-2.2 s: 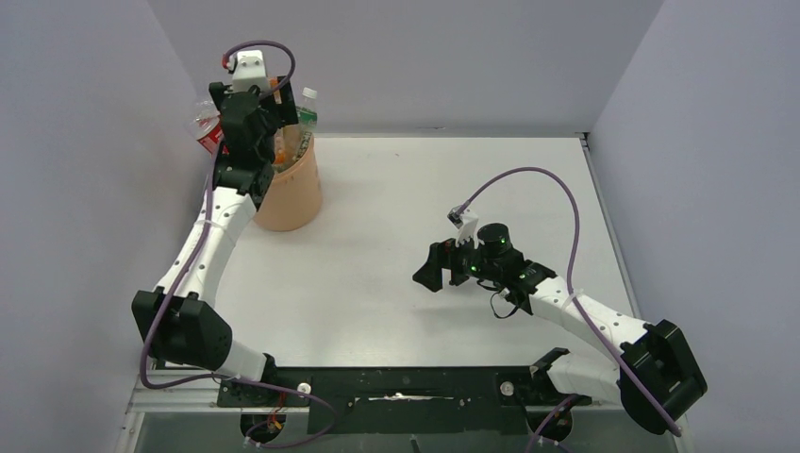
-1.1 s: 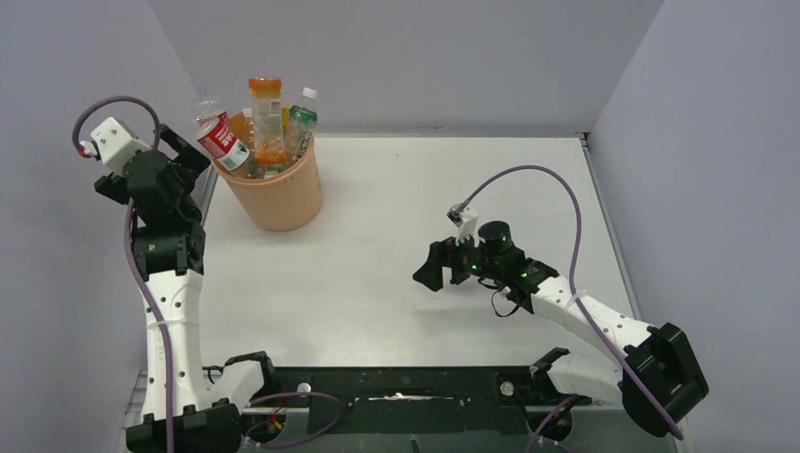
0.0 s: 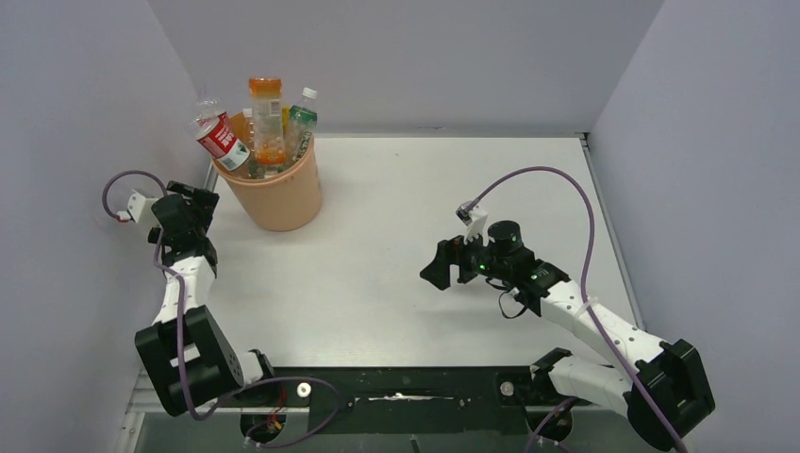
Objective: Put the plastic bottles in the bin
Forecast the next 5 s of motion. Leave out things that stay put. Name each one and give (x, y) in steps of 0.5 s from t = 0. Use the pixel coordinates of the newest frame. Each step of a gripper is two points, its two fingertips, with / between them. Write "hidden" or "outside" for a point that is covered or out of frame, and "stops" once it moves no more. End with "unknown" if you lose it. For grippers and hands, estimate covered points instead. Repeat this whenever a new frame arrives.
orange bin of plastic bottles: (275, 178) (276, 178) (301, 167) (344, 153) (370, 143) stops
robot's left gripper: (191, 223)/(205, 191) (211, 217)/(223, 191) (238, 195)/(255, 174) (288, 181)/(310, 168) (324, 169)/(348, 163) (326, 181)/(353, 178) (302, 206)/(332, 201) (290, 232)/(320, 225) (285, 239)/(315, 233) (273, 233)/(304, 227) (266, 234)/(298, 227)
robot's right gripper: (421, 272)/(447, 258) (425, 274)/(451, 261) (426, 274)/(452, 261) (429, 273)/(456, 261) (435, 269)/(463, 257) (456, 255)/(488, 249) (480, 237)/(516, 235) (538, 231)/(576, 242) (540, 239)/(576, 251) (558, 236)/(592, 253) (553, 233)/(588, 248)

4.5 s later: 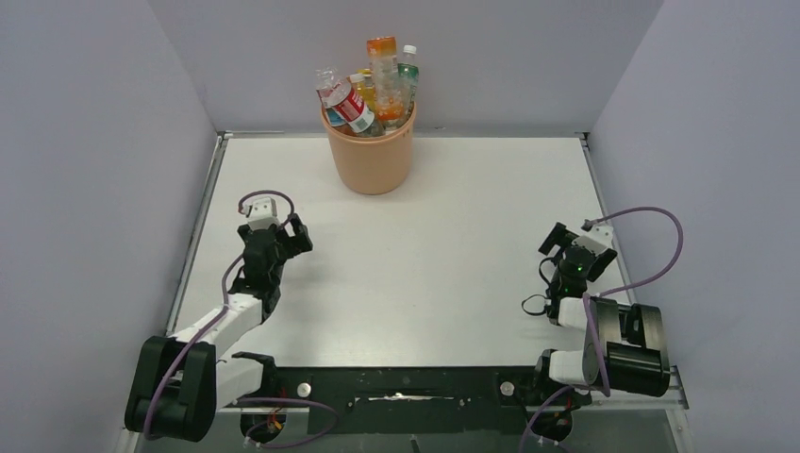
robot's left gripper: (273, 233)/(304, 226) (266, 234)/(297, 227) (254, 234)/(284, 226) (252, 238)/(281, 231) (258, 238)/(288, 232) (247, 245)/(277, 237) (253, 234)/(284, 230) stops
robot's right gripper: (559, 235)/(593, 253) (552, 234)/(587, 248) (534, 227)/(570, 232) stops

